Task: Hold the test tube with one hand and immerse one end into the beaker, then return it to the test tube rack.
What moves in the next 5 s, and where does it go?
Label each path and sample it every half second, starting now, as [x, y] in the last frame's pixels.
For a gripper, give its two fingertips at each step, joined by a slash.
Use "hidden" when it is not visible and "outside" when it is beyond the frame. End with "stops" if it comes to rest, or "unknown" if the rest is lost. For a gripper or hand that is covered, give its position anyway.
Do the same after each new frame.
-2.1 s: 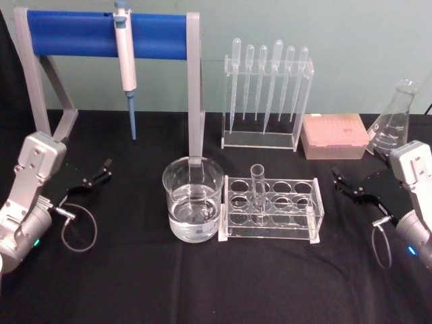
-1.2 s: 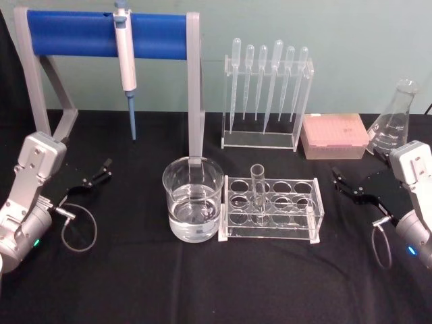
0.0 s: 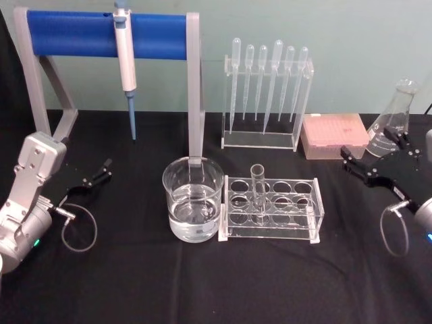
glass test tube: [259, 194] [259, 194] [259, 194] [259, 194] [259, 194] [259, 194] [259, 194] [259, 193] [261, 189] [263, 185] [269, 161]
robot's right gripper: [345, 152]/[385, 132] [337, 177]/[372, 144] [313, 221]/[336, 180] [280, 220]/[299, 179] [257, 213]/[275, 173] [249, 203]/[267, 164] [246, 201]/[264, 164] [249, 193]/[260, 170] [254, 186]/[259, 177] [257, 182]/[262, 173] [263, 152]/[268, 143]

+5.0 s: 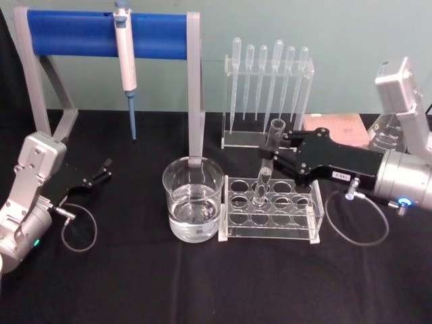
glass test tube: [269, 161] [271, 140] [273, 132] stops
robot's right gripper: [263, 152]/[268, 143] [265, 129]/[271, 120] [267, 123]/[272, 114] stops

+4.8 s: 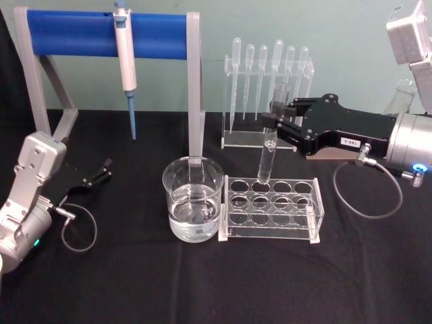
glass test tube: [273, 132] [273, 132] [273, 132] [273, 132] [273, 132] [273, 132] [273, 132] [261, 121] [227, 117] [201, 140] [193, 167]
robot's right gripper: [267, 122]/[273, 113] [267, 122]/[273, 113] [267, 122]/[273, 113] [267, 122]/[273, 113] [267, 122]/[273, 113] [267, 122]/[273, 113] [267, 122]/[273, 113] [260, 112]/[265, 103] [216, 100]/[221, 91] [192, 133]/[197, 124] [183, 162]/[187, 153]

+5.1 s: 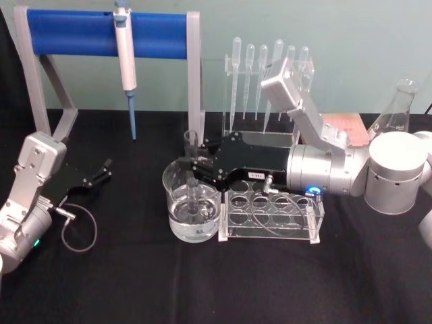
glass test tube: [192, 171] [197, 177] [198, 181] stops
robot's right gripper: [184, 165]/[188, 156] [190, 171]/[194, 162] [190, 175]/[195, 165] stops

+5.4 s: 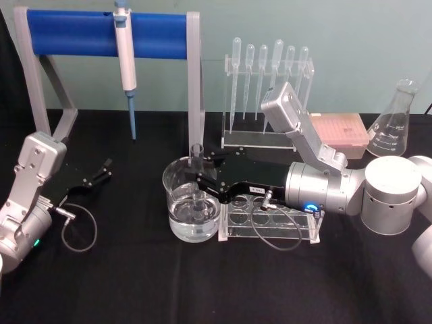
glass test tube: [198, 182] [198, 182] [198, 182] [198, 182] [198, 182] [198, 182] [198, 182] [198, 182] [198, 182] [198, 182] [198, 158]
robot's right gripper: [190, 176]/[195, 167] [190, 176]/[195, 167] [190, 176]/[195, 167] [190, 176]/[195, 167] [190, 176]/[195, 167] [190, 176]/[195, 167] [190, 176]/[195, 167] [190, 176]/[195, 167] [190, 176]/[195, 167] [190, 176]/[195, 167] [190, 153]/[195, 143]

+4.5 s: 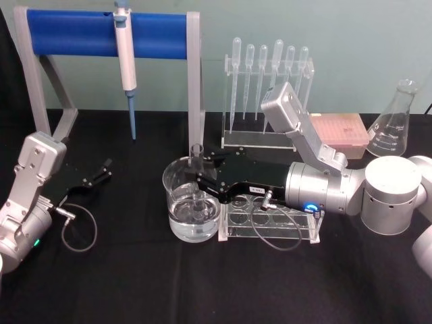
glass test tube: [198, 182] [198, 158] [219, 142] [254, 132] [281, 145] [277, 158] [273, 163] [268, 175] [266, 182] [265, 185] [265, 186]
robot's right gripper: [190, 176]/[195, 167] [190, 153]/[195, 143] [200, 119]/[206, 109] [240, 107]/[246, 96] [279, 139]/[286, 129] [272, 148]/[279, 139] [268, 153]/[274, 145] [262, 167]/[268, 159] [259, 176]/[265, 168] stops

